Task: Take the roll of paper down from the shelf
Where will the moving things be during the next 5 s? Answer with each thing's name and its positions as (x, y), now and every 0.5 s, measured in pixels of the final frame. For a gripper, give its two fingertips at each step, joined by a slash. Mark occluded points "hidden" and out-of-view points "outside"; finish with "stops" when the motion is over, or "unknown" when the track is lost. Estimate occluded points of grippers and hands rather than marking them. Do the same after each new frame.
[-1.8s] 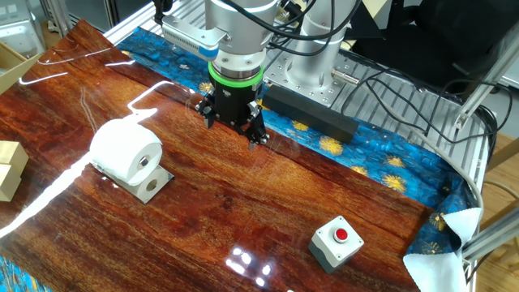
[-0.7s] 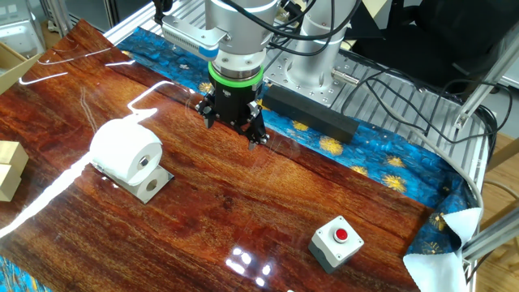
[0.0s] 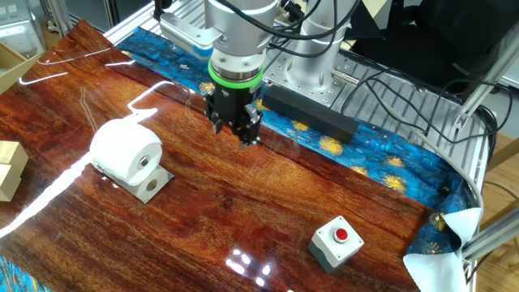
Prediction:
gripper: (244, 147)/(219, 130) (234, 143)/(228, 138) (231, 141)/(231, 141) (226, 142)/(226, 142) (216, 142)/(216, 142) (207, 139)/(207, 139) (192, 143)/(192, 143) (182, 147)/(182, 147) (175, 153)/(178, 147) (168, 156)/(172, 149) (170, 151)/(170, 151)

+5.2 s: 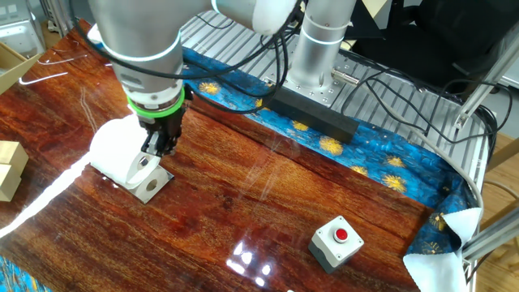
gripper: (170, 151)/(170, 151) (170, 151)/(170, 151) (170, 151)/(170, 151) (170, 151)/(170, 151) (171, 150)/(171, 150) (170, 152)/(170, 151) (162, 162)/(166, 155) (152, 174)/(162, 155) (141, 178)/(164, 143) (131, 180)/(161, 145) (113, 187)/(145, 152)

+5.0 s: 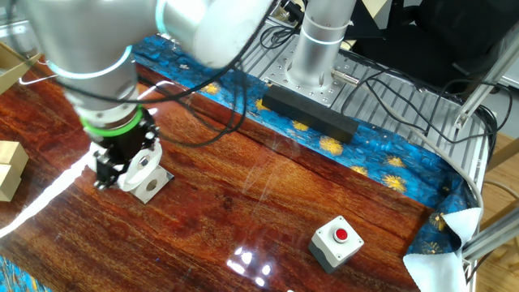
gripper: (113, 187)/(145, 152) (105, 188)/(138, 153) (102, 192)/(135, 157) (113, 186)/(128, 169) (120, 179)/(123, 175) (121, 178)/(121, 178) (121, 178)/(121, 178) (122, 176)/(122, 176) (118, 178)/(122, 175) (111, 168)/(132, 151) (100, 161)/(137, 133)

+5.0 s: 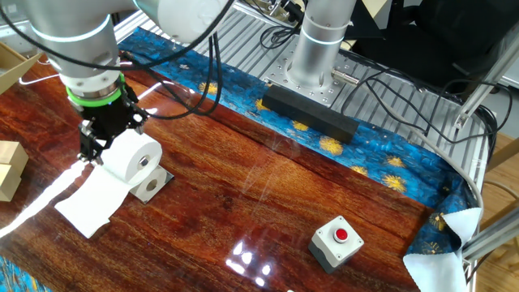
gripper: (101, 162)/(136, 135) (103, 156)/(138, 128) (101, 153)/(135, 126) (102, 157)/(136, 130) (106, 159)/(138, 133) (106, 159)/(139, 134) (108, 158)/(140, 133) (106, 159)/(139, 134) (106, 159)/(139, 134) (106, 159)/(139, 134) (113, 153)/(141, 130)

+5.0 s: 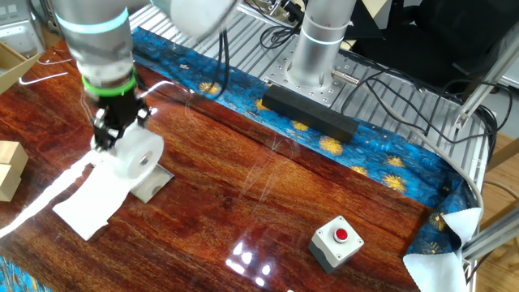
white paper roll: (128, 150) (129, 150) (131, 151) (133, 154) (141, 159) (149, 163) (157, 167) (167, 172) (170, 177) (166, 179) (160, 173)
gripper: (113, 154)/(141, 131) (115, 151)/(142, 129) (116, 153)/(143, 132) (119, 156)/(146, 134) (127, 157)/(153, 136) (133, 163)/(161, 142) (143, 169)/(170, 148) (155, 174)/(182, 152) (157, 179)/(184, 157) (155, 182)/(181, 159) (146, 168)/(171, 145)

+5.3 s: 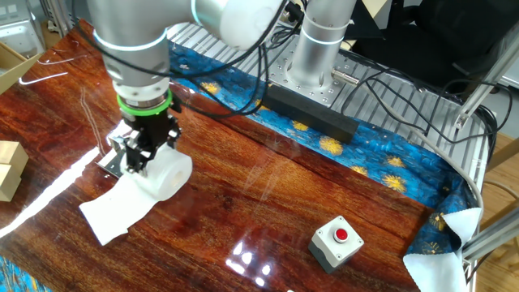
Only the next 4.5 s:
white paper roll: (157, 170) (160, 170) (164, 171) (165, 172) (166, 172) (174, 178) (188, 184) (198, 187) stops
gripper: (143, 173)/(169, 150) (152, 174)/(178, 150) (152, 176)/(177, 152) (153, 175)/(177, 151) (154, 175)/(178, 151) (163, 184)/(188, 160) (180, 189)/(204, 164) (190, 191)/(213, 166) (191, 194)/(210, 167) (198, 194)/(205, 164)

